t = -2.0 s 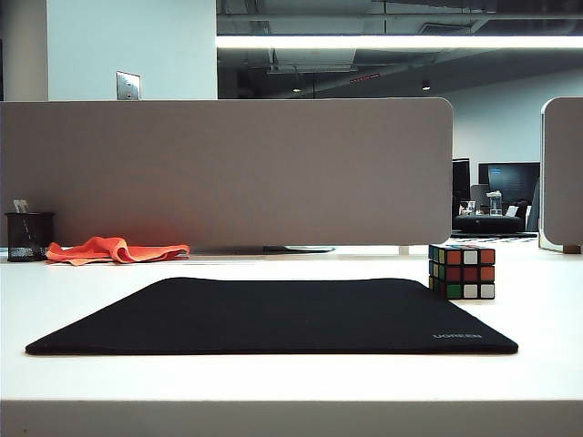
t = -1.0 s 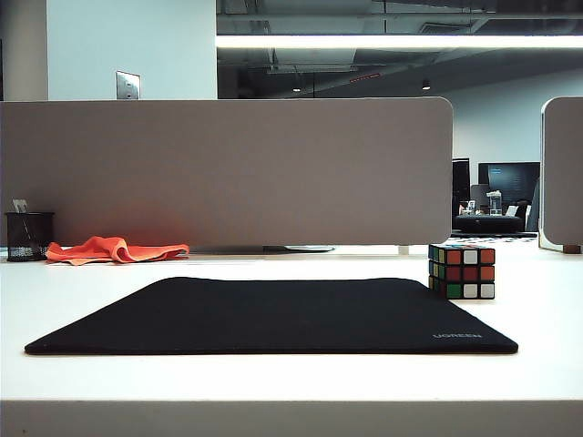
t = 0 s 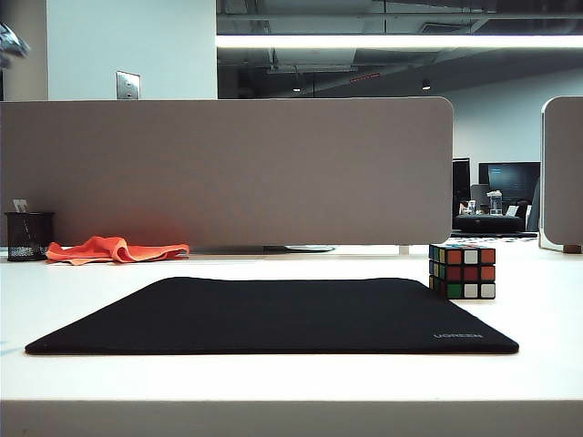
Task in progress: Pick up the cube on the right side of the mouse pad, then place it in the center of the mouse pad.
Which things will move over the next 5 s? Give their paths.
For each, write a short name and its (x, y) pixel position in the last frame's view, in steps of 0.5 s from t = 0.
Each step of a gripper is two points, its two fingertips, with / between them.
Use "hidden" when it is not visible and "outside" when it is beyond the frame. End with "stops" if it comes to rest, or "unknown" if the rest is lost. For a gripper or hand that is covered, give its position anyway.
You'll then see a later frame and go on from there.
robot's left gripper: (3, 61)/(17, 50) (64, 95)/(69, 92) (65, 95)/(72, 92) (73, 113)/(88, 106) (71, 107)/(97, 98) (72, 105)/(97, 96) (72, 104)/(97, 96) (72, 104)/(97, 96) (72, 106)/(97, 98) stops
robot's right gripper: outside outside outside (502, 41)/(557, 75) (461, 143)/(527, 156) (417, 185)/(481, 190) (425, 241)/(491, 240) (445, 250)/(512, 251) (437, 261)/(504, 265) (442, 261)/(496, 262) (435, 206)/(485, 208)

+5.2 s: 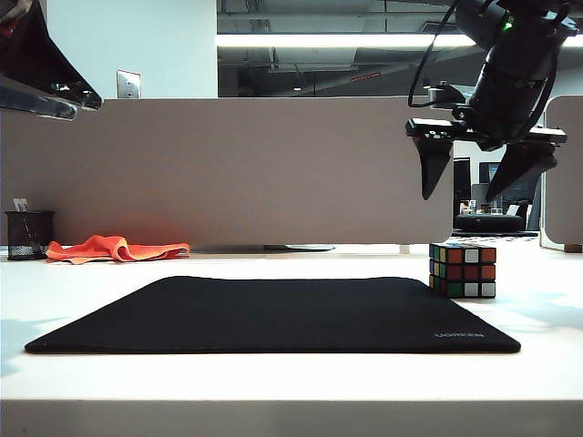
Rubik's cube: (462, 270) (462, 270) (462, 270) (462, 270) (462, 270) (462, 270) (462, 270) (462, 270) (462, 270) (461, 270) (460, 255)
robot's left gripper: (71, 109)/(96, 100) (71, 109)/(96, 100) (70, 115)/(95, 106) (70, 115)/(95, 106) (70, 115)/(95, 106) (70, 115)/(95, 106) (69, 116)/(94, 108) (68, 122)/(93, 113) stops
robot's right gripper: (425, 195)/(489, 198) (432, 239)/(495, 239) (435, 249)/(498, 249) (441, 251)/(495, 253) (439, 235)/(492, 237) (420, 177)/(478, 181) (419, 209)/(477, 211) (435, 253)/(497, 254) (435, 259)/(496, 259) (442, 257)/(485, 257) (443, 247)/(486, 247)

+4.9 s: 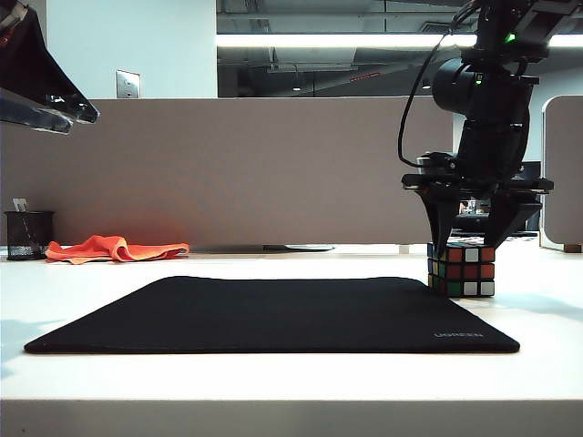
Rubik's cube: (461, 270) (450, 211) (376, 176) (308, 196) (283, 255) (290, 266) (292, 275) stops
robot's left gripper: (67, 124)/(92, 115) (67, 124)/(92, 115) (67, 124)/(92, 115) (66, 127)/(91, 118) (64, 133)/(89, 124) (64, 133)/(89, 124) (62, 138)/(87, 129) (73, 126)/(75, 126) (28, 20)/(29, 20) outside outside
robot's right gripper: (442, 255)/(485, 255) (436, 193)/(478, 197) (360, 154)/(400, 165) (274, 159)/(315, 172) (265, 243)/(306, 243) (265, 249)/(316, 247) (276, 176)/(332, 180) (399, 105)/(399, 105) (444, 49)/(444, 49) (534, 4)/(534, 4) outside

